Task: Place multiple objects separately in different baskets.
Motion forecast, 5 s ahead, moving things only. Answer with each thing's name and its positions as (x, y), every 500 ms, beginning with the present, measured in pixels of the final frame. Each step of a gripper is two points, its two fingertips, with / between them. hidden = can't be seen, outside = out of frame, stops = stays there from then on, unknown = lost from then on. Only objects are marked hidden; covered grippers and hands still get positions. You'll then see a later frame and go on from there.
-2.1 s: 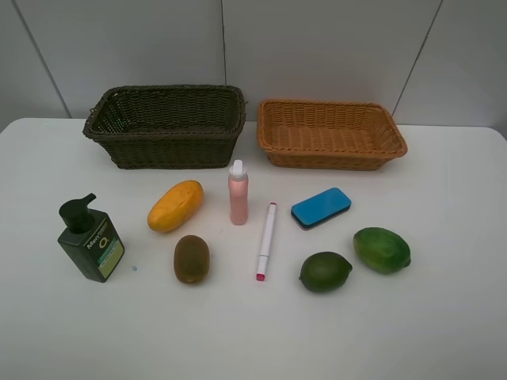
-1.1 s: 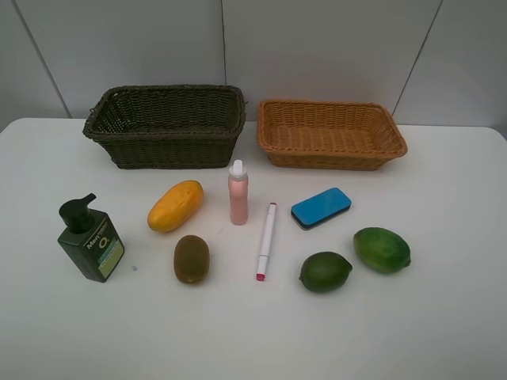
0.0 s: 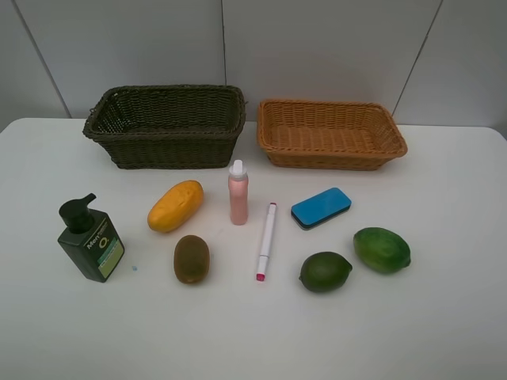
bright green mango: (382, 250) (382, 250) (382, 250) (382, 250) (382, 250) (382, 250) (382, 250) (380, 252) (378, 203) (377, 153) (376, 103)
gripper: outside outside outside outside outside (370, 272)/(388, 237) (366, 278)/(388, 240) (369, 272)/(385, 243) (364, 217)/(387, 199) (359, 161)/(388, 153) (354, 104)/(390, 107)

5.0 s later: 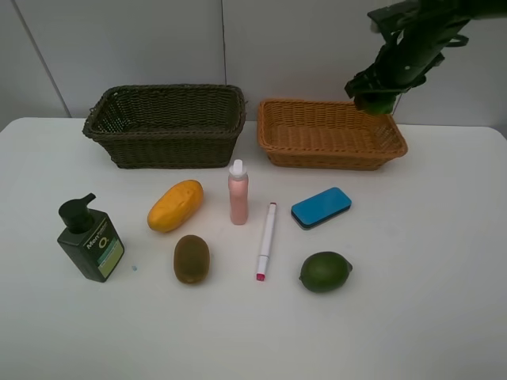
bright green mango: (376, 99) (372, 117) (364, 132) (366, 132) (365, 131) stops
dark green lime: (326, 272) (326, 272) (326, 272) (326, 272) (326, 272) (326, 272) (326, 272) (326, 272) (322, 273) (316, 275) (316, 279)
gripper: (354, 100)/(390, 103) (352, 117)/(386, 121) (346, 129)/(379, 134) (345, 131)/(385, 135) (348, 153)/(380, 146) (352, 175)/(374, 157) (348, 231)/(362, 202) (338, 302)/(343, 260) (332, 321)/(328, 269) (326, 325)/(321, 270) (324, 324)/(320, 271)

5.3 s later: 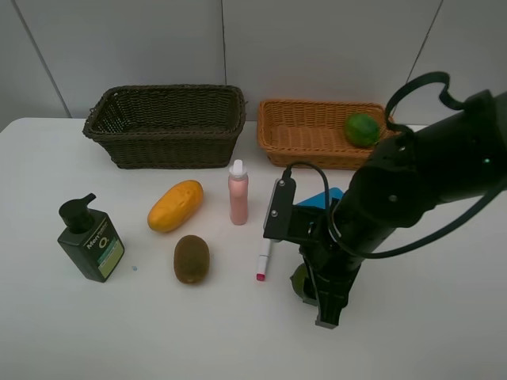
dark green lime: (316, 281) (321, 266) (315, 135) (319, 128) (323, 122) (323, 127) (294, 128) (280, 134) stops
gripper: (323, 323)/(319, 271) (322, 300)/(321, 256) (305, 147)/(320, 125) (307, 135)/(328, 123) (309, 123)/(337, 120) (308, 117)/(345, 118) (305, 119)/(349, 117) (309, 122)/(349, 113) (332, 148)/(358, 129) (330, 157)/(346, 131) (329, 176)/(332, 147)

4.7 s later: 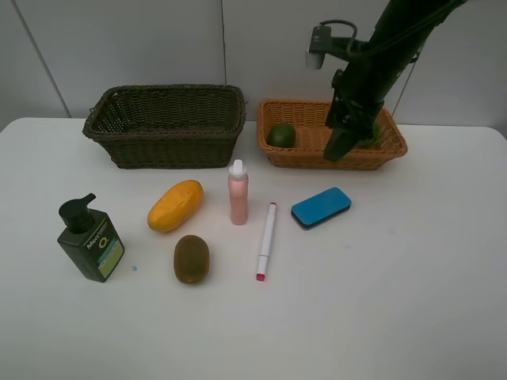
blue board eraser: (321, 207) (321, 207) (321, 207) (321, 207) (321, 207) (322, 208) (323, 209) (323, 209) (322, 195) (320, 158) (279, 82)
gripper: (330, 160)/(342, 132) (329, 185)/(327, 156) (328, 210)/(311, 180) (327, 220)/(307, 190) (326, 224)/(307, 195) (326, 226)/(309, 199) (326, 225)/(312, 200) (326, 225)/(312, 200) (325, 210)/(312, 186) (322, 174)/(311, 149) (273, 96)/(277, 75)

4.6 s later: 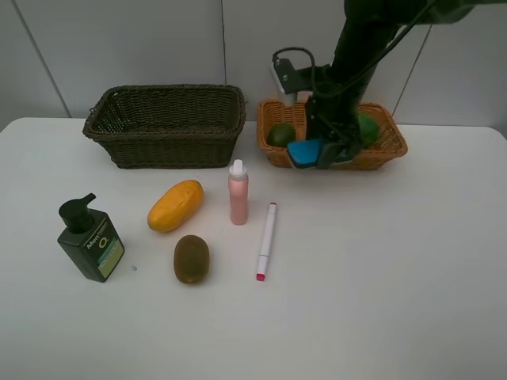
blue board eraser: (320, 151) (268, 65) (223, 46) (205, 84) (206, 105) (206, 110) (181, 131) stops
gripper: (321, 167)/(311, 142) (261, 79)/(269, 58) (212, 58)/(228, 42) (194, 94)/(210, 80) (194, 111)/(213, 99) (191, 110)/(215, 100) (181, 107)/(205, 97) (221, 110)/(218, 99) (260, 113)/(231, 102) (295, 124)/(245, 115) (311, 172)/(259, 167)

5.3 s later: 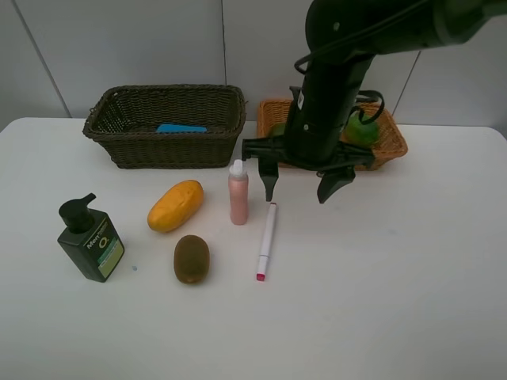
white marker with pink cap: (267, 241) (267, 241) (267, 241) (267, 241) (267, 241) (267, 241) (267, 241) (267, 241) (268, 242) (272, 240) (289, 191)
gripper: (321, 203)/(269, 201) (306, 225)/(256, 224) (294, 238)/(246, 235) (291, 246)/(243, 241) (289, 248)/(242, 242) (289, 250)/(242, 245) (288, 253)/(243, 247) (287, 255)/(245, 250) (273, 255)/(260, 254) (279, 254)/(264, 253) (296, 204)/(280, 203)

